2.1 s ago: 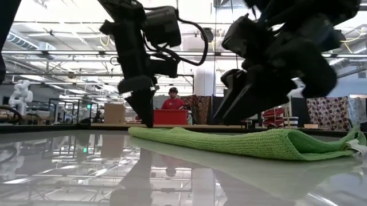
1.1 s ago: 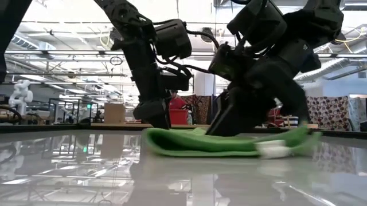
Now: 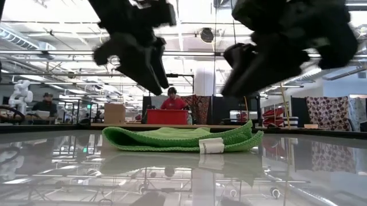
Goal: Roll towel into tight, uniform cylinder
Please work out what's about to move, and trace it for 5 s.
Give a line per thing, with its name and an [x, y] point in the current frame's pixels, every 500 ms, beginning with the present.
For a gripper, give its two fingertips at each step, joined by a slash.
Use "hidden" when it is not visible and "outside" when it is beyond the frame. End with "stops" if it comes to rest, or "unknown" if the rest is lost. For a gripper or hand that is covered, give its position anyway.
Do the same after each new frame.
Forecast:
green microfiber towel: [183, 140] [183, 140] [183, 140] [183, 140] [183, 141] [183, 141] [183, 142] [184, 142] [187, 142] [189, 142] [195, 139]
robot's left gripper: [168, 86]/[161, 92] [159, 78]/[151, 82] [134, 66]/[117, 67] [90, 75]/[63, 78] [65, 92]/[12, 100] [99, 84]/[66, 102] [119, 124]/[91, 153] [133, 125]/[108, 153] [137, 135]/[121, 152] [131, 147]/[130, 148] [139, 129]/[138, 130]
robot's right gripper: [237, 94]/[225, 94] [249, 98]/[237, 94] [318, 95]/[292, 91] [366, 66]/[331, 66] outside/[336, 70] [300, 114]/[275, 100] [264, 135]/[247, 119] [252, 152]/[237, 136] [241, 150]/[240, 149] [246, 149]/[246, 149] [258, 131]/[258, 131]

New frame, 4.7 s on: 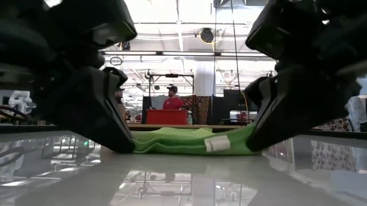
green microfiber towel: [190, 142] [197, 137] [201, 140] [197, 140] [193, 140] [193, 141] [195, 141] [195, 141] [191, 140] [193, 139] [206, 138]
robot's left gripper: [134, 151]/[134, 151] [140, 127]/[140, 127] [135, 137]/[135, 137] [127, 145]/[127, 145] [126, 147]/[126, 147] [133, 146]/[133, 146] [134, 146]/[134, 145] [132, 144]/[132, 144] [138, 129]/[137, 126] [149, 60]/[137, 52] [151, 107]/[103, 151]
robot's right gripper: [251, 144]/[251, 144] [266, 139]/[266, 139] [273, 146]/[273, 146] [282, 147]/[279, 148] [320, 100]/[286, 94] [296, 123]/[276, 103] [287, 143]/[268, 120] [269, 158]/[251, 141] [267, 168]/[264, 165] [297, 139]/[297, 139] [289, 122]/[289, 122]

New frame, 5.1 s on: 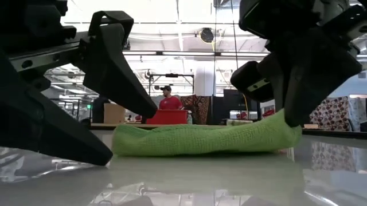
green microfiber towel: [209, 138] [204, 137] [211, 137] [226, 144] [231, 143] [233, 142] [234, 144] [231, 146] [226, 146] [222, 146] [218, 146]
robot's left gripper: [153, 112]/[105, 160] [152, 128]/[123, 165] [143, 160]/[132, 173] [134, 192]/[133, 192] [148, 171]/[147, 170] [155, 164]/[154, 163] [155, 158]/[154, 157] [176, 108]/[151, 82] [142, 111]/[83, 148] [151, 111]/[109, 162] [122, 137]/[76, 183]
robot's right gripper: [287, 120]/[287, 120] [278, 111]/[277, 111] [283, 110]/[283, 110] [319, 131]/[310, 133] [353, 139]/[300, 123] [350, 147]/[297, 126] [316, 156]/[302, 149] [335, 170]/[333, 170] [335, 167]/[335, 167] [328, 159]/[328, 159] [311, 155]/[310, 155]

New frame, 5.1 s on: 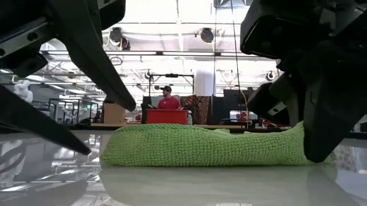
green microfiber towel: [217, 146] [224, 144] [232, 142] [236, 139] [231, 133] [229, 133] [232, 138] [234, 138] [224, 139] [218, 137] [217, 136]
robot's left gripper: [118, 142]/[70, 189] [135, 168]/[112, 188] [138, 156]/[137, 157] [157, 125]/[157, 125] [149, 138]/[149, 138] [140, 141]/[140, 140] [157, 130]/[157, 130] [159, 127]/[159, 127] [160, 124]/[160, 123] [148, 138]/[145, 122] [157, 70]/[144, 60]
robot's right gripper: [307, 155]/[307, 155] [299, 148]/[299, 148] [303, 143]/[303, 144] [329, 151]/[329, 151] [322, 128]/[321, 128] [351, 92]/[315, 102] [349, 105]/[310, 87] [337, 149]/[295, 121] [307, 157]/[284, 142] [309, 165]/[307, 164] [319, 171]/[318, 171]

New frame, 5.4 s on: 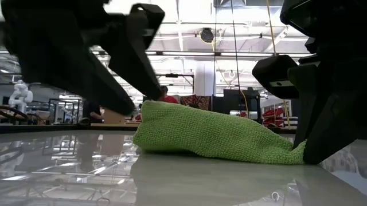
green microfiber towel: [217, 135] [220, 142] [224, 146] [240, 128] [234, 131] [229, 133] [225, 133] [222, 133] [221, 133] [215, 138] [211, 141]
robot's left gripper: [160, 93]/[132, 108] [172, 126]/[132, 156] [162, 149]/[145, 161] [159, 131]/[159, 131] [151, 117]/[150, 116] [141, 129]/[141, 129] [140, 145]/[140, 144] [145, 144]/[145, 144] [146, 145]/[146, 144] [146, 144]/[146, 144] [147, 147]/[146, 141]
robot's right gripper: [315, 164]/[314, 164] [312, 162]/[311, 162] [314, 163]/[313, 162] [329, 111]/[328, 112] [317, 129]/[316, 129] [320, 97]/[316, 101] outside/[329, 111] outside/[330, 88] [326, 116]/[295, 90] [298, 145]/[272, 124] [315, 169]/[284, 151]

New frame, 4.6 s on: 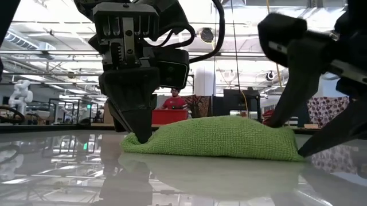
green microfiber towel: [213, 139] [211, 141] [211, 137] [212, 138] [217, 141] [225, 141] [233, 139] [240, 138] [236, 135] [226, 139] [225, 141]
robot's left gripper: [146, 144]/[146, 143] [147, 148]/[146, 139] [155, 119]/[149, 104] [147, 81]/[123, 84] [157, 123]/[131, 142] [153, 150]/[143, 157] [144, 161]/[143, 161] [153, 151]/[152, 151] [156, 129]/[155, 128] [146, 127]/[145, 126] [143, 152]/[142, 150]
robot's right gripper: [298, 150]/[272, 130] [318, 172]/[286, 155] [338, 184]/[299, 169] [340, 188]/[301, 177] [337, 182]/[297, 172] [334, 176]/[296, 168] [339, 112]/[295, 108] [352, 117]/[296, 99] [328, 149]/[297, 131] [306, 153]/[305, 153] [303, 151]/[302, 152]

